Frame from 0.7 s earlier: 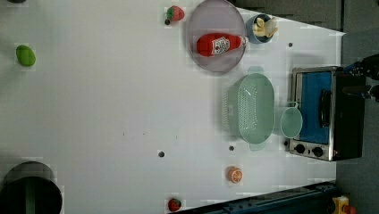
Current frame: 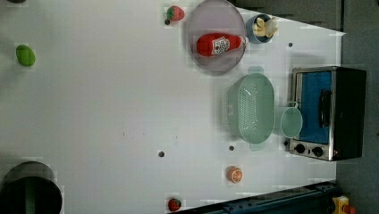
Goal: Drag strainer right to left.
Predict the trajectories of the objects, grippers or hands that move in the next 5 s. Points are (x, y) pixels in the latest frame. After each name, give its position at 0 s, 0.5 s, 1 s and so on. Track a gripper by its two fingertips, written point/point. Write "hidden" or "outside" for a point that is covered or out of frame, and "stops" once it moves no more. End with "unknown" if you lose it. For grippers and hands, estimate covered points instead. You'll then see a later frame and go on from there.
green oval strainer: (250, 109) (250, 109) (250, 109) (250, 109) (245, 112) (239, 115) (230, 118) (211, 120) (190, 119) (170, 116) (151, 116)
black robot gripper: outside (278, 110)/(288, 136) (258, 107)/(264, 131) (240, 101)/(244, 125) (233, 103)/(237, 126) (227, 106)/(230, 127) (216, 107)/(218, 129) (194, 108)/(195, 133) (169, 107)/(170, 135) (146, 102)/(146, 132) (124, 102)/(125, 134)

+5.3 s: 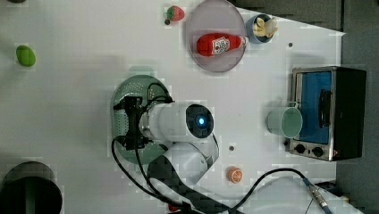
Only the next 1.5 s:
black robot gripper: (114, 107)/(115, 139) (139, 113)/(146, 143) (232, 86)/(243, 120) (351, 71)/(355, 105)

